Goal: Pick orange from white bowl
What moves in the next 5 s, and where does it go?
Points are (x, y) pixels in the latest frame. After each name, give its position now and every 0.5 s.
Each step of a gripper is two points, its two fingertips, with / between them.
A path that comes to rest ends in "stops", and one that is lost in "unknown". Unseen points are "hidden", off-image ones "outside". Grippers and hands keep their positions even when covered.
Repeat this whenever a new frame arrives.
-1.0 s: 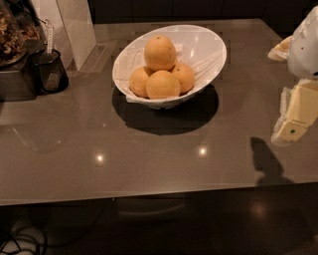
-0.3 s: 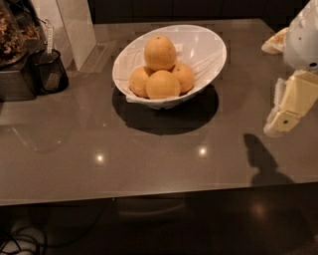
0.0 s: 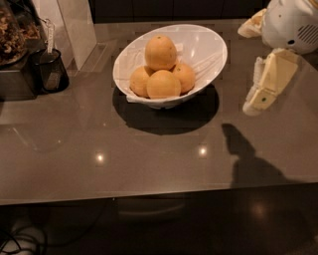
robot gripper: (249, 111)/(239, 32) (220, 86)/(209, 13) (219, 81)/(208, 6) (203, 73)/(190, 4) (189, 69)/(175, 8) (181, 69)/(170, 12) (179, 67)/(174, 16) (175, 69)/(175, 27) (169, 71)/(170, 34) (166, 69)/(167, 37) (163, 67)/(166, 38)

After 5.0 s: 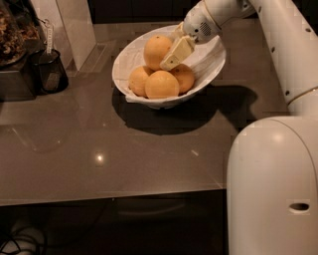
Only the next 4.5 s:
large orange: (159, 53) (159, 52) (159, 52) (160, 53) (160, 53) (163, 53) (169, 51) (191, 50) (212, 55) (213, 60)
robot gripper: (163, 67)/(166, 38) (161, 66)/(165, 37) (158, 66)/(162, 36) (154, 66)/(160, 36) (151, 65)/(158, 36) (153, 64)/(161, 35) (160, 61)/(168, 33) (181, 62)/(189, 31) (199, 69)/(209, 33) (198, 74)/(209, 37)

